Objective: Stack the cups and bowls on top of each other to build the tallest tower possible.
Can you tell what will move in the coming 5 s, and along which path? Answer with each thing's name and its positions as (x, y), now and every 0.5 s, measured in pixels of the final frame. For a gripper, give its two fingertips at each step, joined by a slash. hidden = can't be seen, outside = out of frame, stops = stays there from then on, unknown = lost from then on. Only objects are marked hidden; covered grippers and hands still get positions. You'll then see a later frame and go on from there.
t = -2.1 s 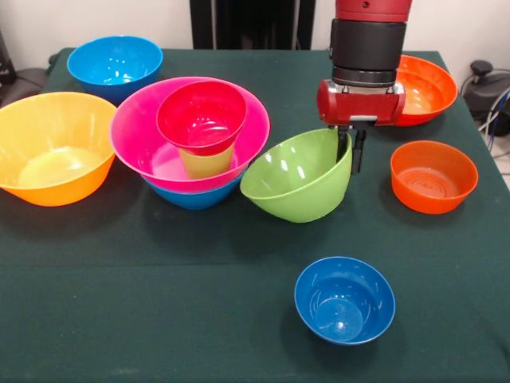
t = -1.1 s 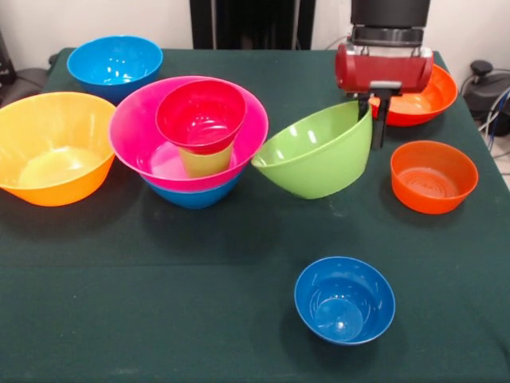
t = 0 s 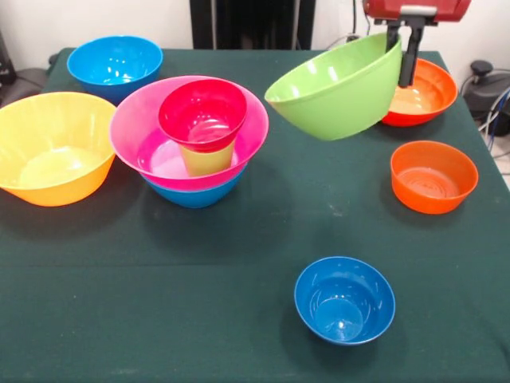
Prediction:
green bowl: (336, 86) (321, 68) (272, 51) (242, 41) (229, 40) (201, 41) (193, 61) (195, 76) (202, 79) (207, 78) (192, 78)
gripper: (405, 81)/(405, 81) (387, 69)/(387, 69) (336, 56)/(336, 56) (310, 48)/(310, 48) (298, 48)/(298, 48) (266, 51)/(266, 51) (245, 70)/(245, 70) (256, 95)/(256, 95) (264, 92)/(264, 92) (268, 92)/(268, 92) (251, 95)/(251, 95)

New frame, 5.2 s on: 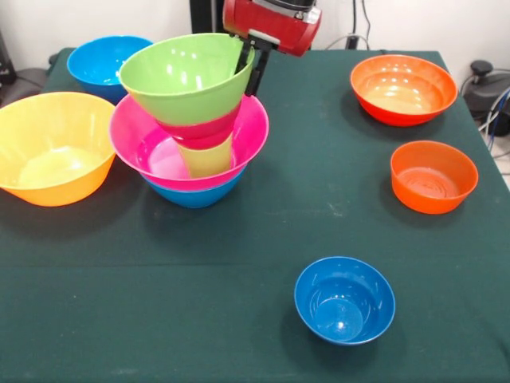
green bowl: (186, 78) (196, 80) stops
gripper: (247, 93)/(247, 93) (253, 97)/(241, 92) (262, 107)/(232, 96) (264, 107)/(233, 96) (273, 98)/(242, 87) (277, 80)/(244, 69) (291, 43)/(257, 31) (331, 25)/(292, 16) (351, 36)/(306, 28) (344, 87)/(299, 77) (317, 101)/(274, 91)

